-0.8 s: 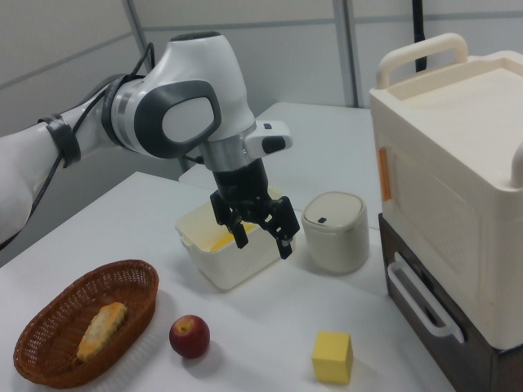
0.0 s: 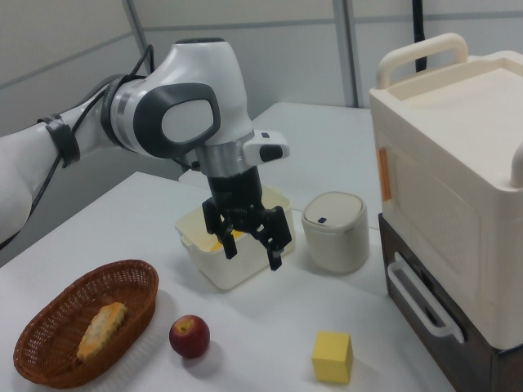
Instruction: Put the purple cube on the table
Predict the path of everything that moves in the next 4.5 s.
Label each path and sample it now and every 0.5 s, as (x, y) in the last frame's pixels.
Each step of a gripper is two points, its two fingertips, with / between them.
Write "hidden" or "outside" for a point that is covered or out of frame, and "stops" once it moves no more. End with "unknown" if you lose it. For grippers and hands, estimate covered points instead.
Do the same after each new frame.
purple cube: hidden hidden hidden hidden hidden hidden hidden (286, 374) (288, 345) (290, 315)
gripper: (275, 268)/(235, 258) (297, 329)/(248, 310) outside outside outside outside outside (290, 358)/(261, 357) (272, 303)/(227, 302) (271, 263)/(227, 263)

